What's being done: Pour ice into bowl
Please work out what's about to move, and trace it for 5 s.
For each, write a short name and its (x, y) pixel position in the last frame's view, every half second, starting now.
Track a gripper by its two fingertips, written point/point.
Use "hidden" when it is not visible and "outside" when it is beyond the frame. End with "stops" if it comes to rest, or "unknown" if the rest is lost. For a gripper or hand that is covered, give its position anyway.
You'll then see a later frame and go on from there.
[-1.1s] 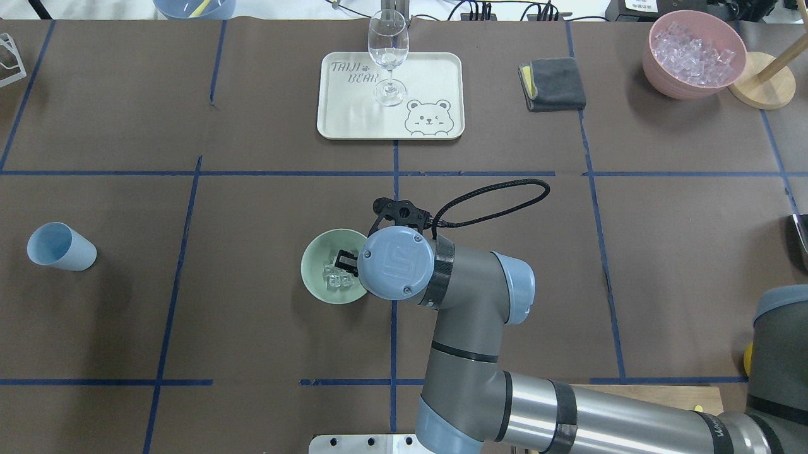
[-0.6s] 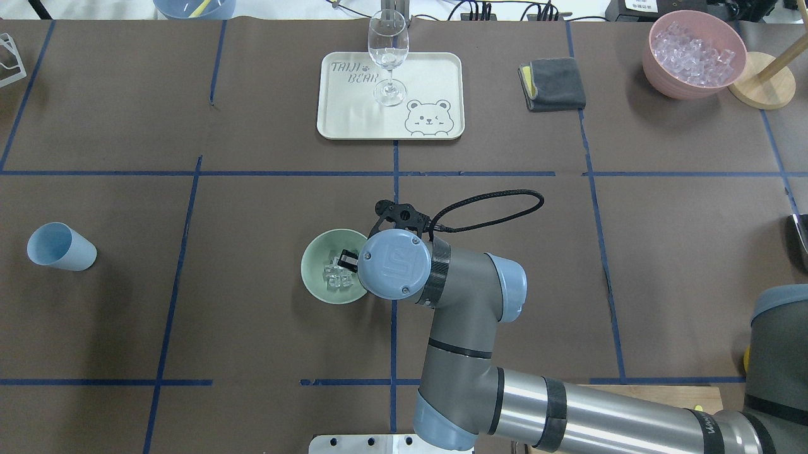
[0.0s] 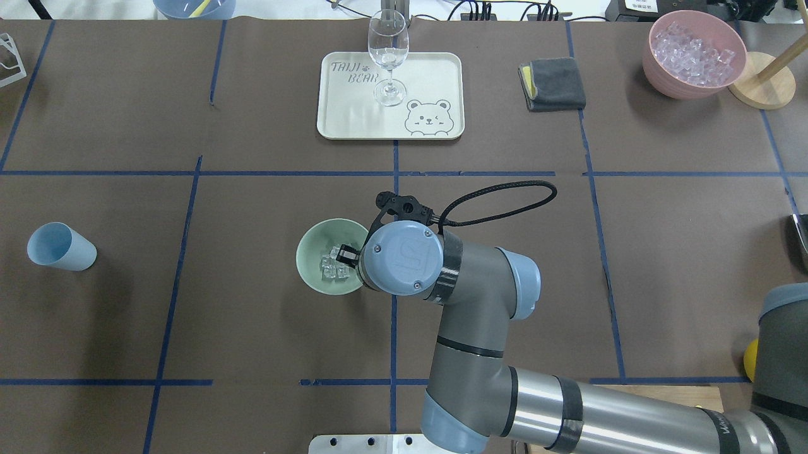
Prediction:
green bowl with ice: (333, 256) (421, 243) (508, 230) (596, 223) (678, 240) (680, 241) (680, 243) stops
robot's right gripper: (372, 269)/(375, 270) (442, 238)/(445, 239) (557, 228)/(560, 229) (668, 239)/(671, 240) (700, 249)/(703, 250) (701, 249)/(704, 250) (701, 250)/(703, 250) (694, 248)/(710, 253) (693, 240)/(731, 251) (736, 223)/(774, 232) (787, 201)/outside

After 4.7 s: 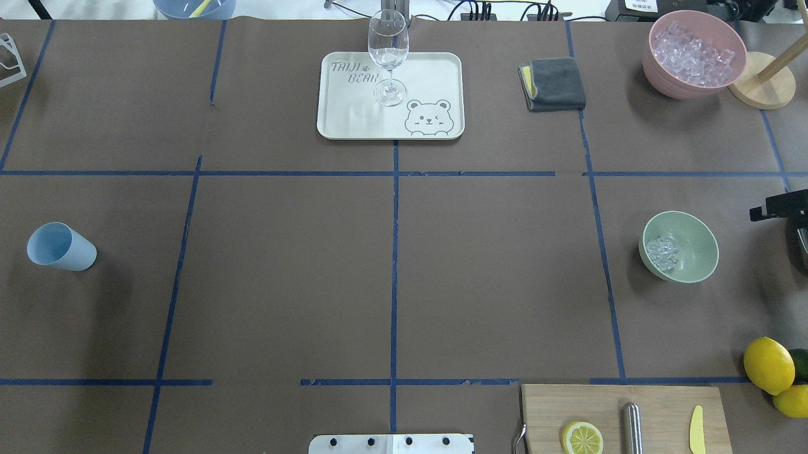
robot's right gripper: (758, 213)/(798, 219) outside outside outside outside outside outside outside outside outside outside

